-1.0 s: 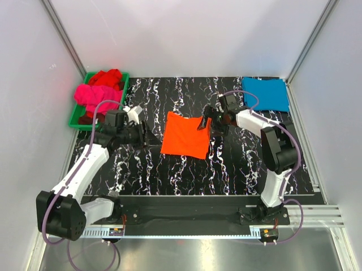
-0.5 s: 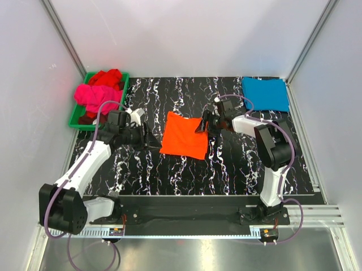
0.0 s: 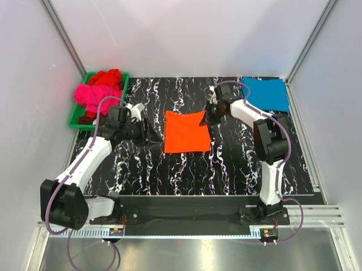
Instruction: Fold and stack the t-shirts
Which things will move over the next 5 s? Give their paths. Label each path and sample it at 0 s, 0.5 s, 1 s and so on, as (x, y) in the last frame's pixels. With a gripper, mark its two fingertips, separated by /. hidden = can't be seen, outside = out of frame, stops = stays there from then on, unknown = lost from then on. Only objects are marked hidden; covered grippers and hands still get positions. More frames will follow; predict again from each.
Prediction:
orange folded t-shirt: (187, 132) (221, 106) (248, 93) (255, 90) (262, 87) (266, 84) stops
robot's left gripper: (157, 143)/(163, 141) (158, 143)/(164, 141) (160, 143)/(166, 140) (166, 138)/(172, 135) (173, 137)/(179, 134) (175, 134)/(181, 131) (176, 131)/(182, 128) (174, 130)/(180, 127) (174, 133)/(180, 130) (175, 128)/(181, 125) (161, 108)/(173, 105)
robot's right gripper: (202, 125)/(202, 125) (228, 98)/(228, 98) (263, 85)/(263, 85) (276, 89)/(276, 89) (276, 80)/(276, 80) (279, 75)/(279, 75) (278, 69)/(292, 73) (263, 70)/(266, 72) (243, 77)/(243, 78) (242, 68)/(242, 70) (219, 61)/(231, 68)

